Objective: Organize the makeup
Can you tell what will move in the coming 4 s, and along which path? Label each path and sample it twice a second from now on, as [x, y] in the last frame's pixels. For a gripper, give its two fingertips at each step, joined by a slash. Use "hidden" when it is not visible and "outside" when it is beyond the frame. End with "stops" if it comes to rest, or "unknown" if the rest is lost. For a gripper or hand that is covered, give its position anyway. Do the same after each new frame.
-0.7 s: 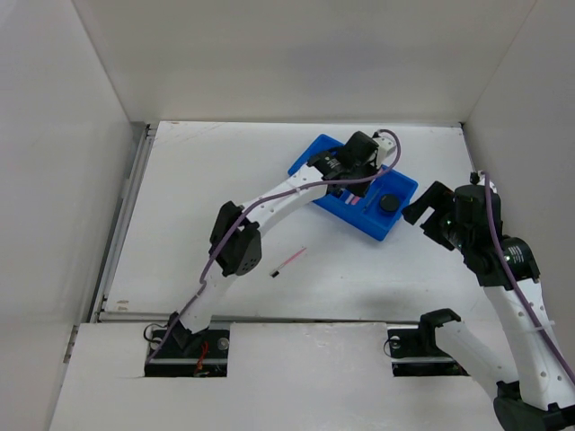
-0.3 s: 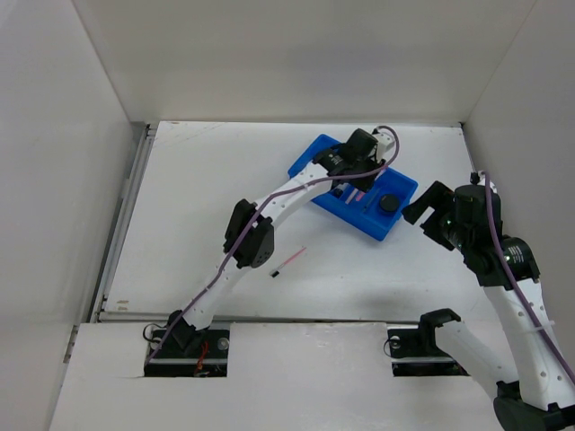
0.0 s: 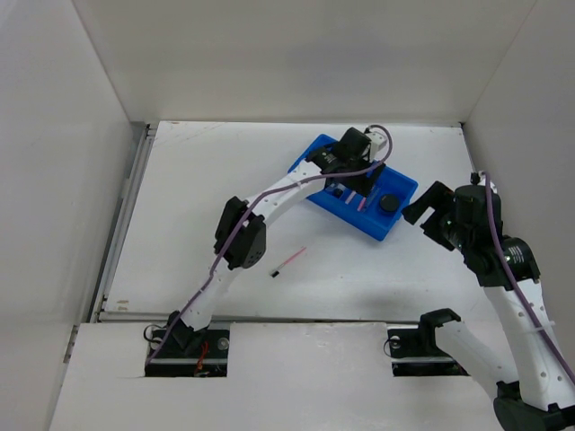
pink makeup brush with black tip: [288, 262] [288, 262] [288, 262] [288, 262] [293, 259] [330, 216] [366, 192] [363, 192] [359, 193]
robot's left gripper: [350, 179]/[369, 190] [287, 222]/[307, 234] [280, 255]/[297, 264] [285, 262]/[294, 266] [289, 263]/[291, 264] [327, 212]/[329, 213] [371, 189]/[372, 190] [354, 176]/[378, 188] [310, 163]/[343, 177]
robot's right gripper: [405, 209]/[429, 226] [405, 211]/[430, 228] [404, 211]/[429, 227] [405, 211]/[429, 228] [405, 211]/[430, 227] [407, 211]/[431, 227] [409, 212]/[433, 229] [411, 214]/[436, 231] [423, 202]/[451, 223]

